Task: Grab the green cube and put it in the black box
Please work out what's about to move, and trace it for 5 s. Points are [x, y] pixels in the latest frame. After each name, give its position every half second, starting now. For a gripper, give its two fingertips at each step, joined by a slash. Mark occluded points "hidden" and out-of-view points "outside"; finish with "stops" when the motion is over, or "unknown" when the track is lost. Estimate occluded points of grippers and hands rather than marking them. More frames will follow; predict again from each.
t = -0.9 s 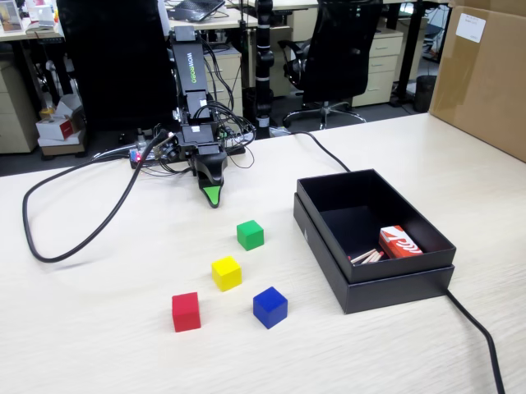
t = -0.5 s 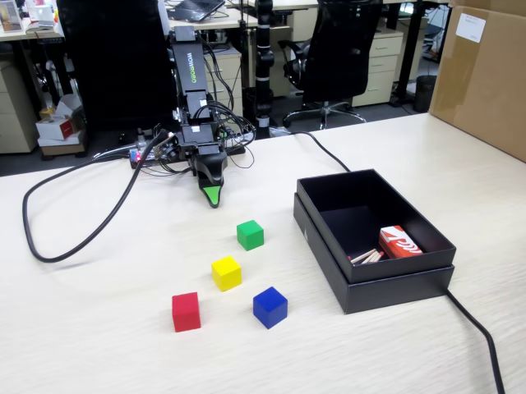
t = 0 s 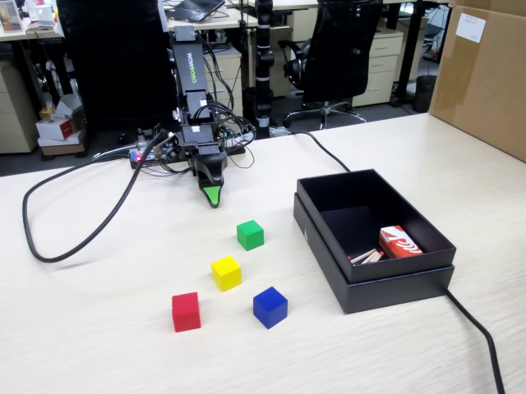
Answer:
green cube: [250, 235] [250, 235] [250, 235] [250, 235] [250, 235] [250, 235] [250, 235] [250, 235] [250, 234] [260, 220] [317, 158]
black robot gripper: [215, 207]/[219, 183] [215, 207]/[219, 183] [215, 207]/[220, 183] [216, 207]/[221, 184] [216, 206]/[222, 185] [215, 203]/[225, 193] [228, 202]/[244, 205] [244, 224]/[265, 237] [247, 234]/[263, 250] [258, 221]/[268, 233] [317, 161]/[332, 168]

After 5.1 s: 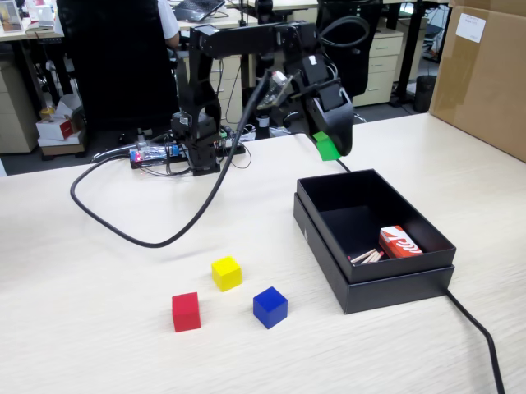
green cube: [329, 145] [334, 190] [337, 215] [337, 219] stops
black robot gripper: [329, 149]/[344, 155] [332, 195]/[347, 202] [333, 211]/[353, 216] [296, 198]/[316, 199] [234, 178]/[248, 175] [217, 189]/[224, 186] [216, 202]/[222, 187] stops

